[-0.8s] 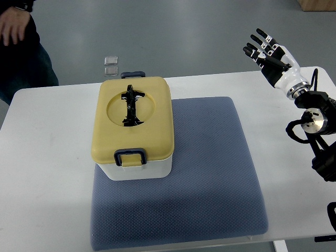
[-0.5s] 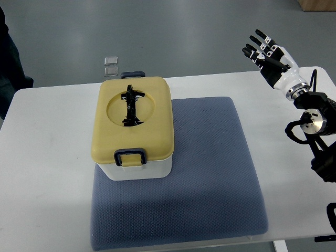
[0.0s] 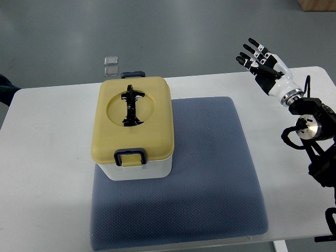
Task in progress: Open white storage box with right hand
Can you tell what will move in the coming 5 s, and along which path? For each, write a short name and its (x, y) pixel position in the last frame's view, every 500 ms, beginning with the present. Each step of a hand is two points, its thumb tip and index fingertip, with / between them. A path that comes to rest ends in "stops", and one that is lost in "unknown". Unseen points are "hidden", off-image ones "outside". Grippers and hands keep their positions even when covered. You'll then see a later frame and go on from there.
white and black robot hand: (238, 60)/(244, 46) (239, 59)/(245, 44) (234, 62)/(239, 45) (205, 66)/(192, 30) (179, 75)/(146, 37) (157, 84)/(108, 66) (143, 88)/(96, 83) (146, 102)/(108, 102) (145, 109)/(117, 113) (139, 107)/(123, 112) (138, 106)/(127, 111)

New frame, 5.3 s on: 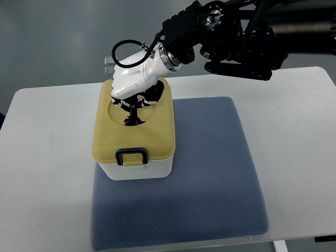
yellow lid with black handle: (134, 119) (136, 107) (139, 96) (157, 90) (197, 91) (228, 96) (217, 120) (213, 134) (211, 146) stops
white and black robot hand: (139, 106)/(129, 110) (142, 89)/(130, 94) (145, 73)/(132, 78) (164, 64)/(150, 69) (209, 66)/(195, 70) (242, 73)/(229, 76) (230, 99)/(218, 101) (224, 111)/(206, 108) (220, 115)/(184, 101) (201, 71)/(182, 31) (209, 20)/(212, 6)

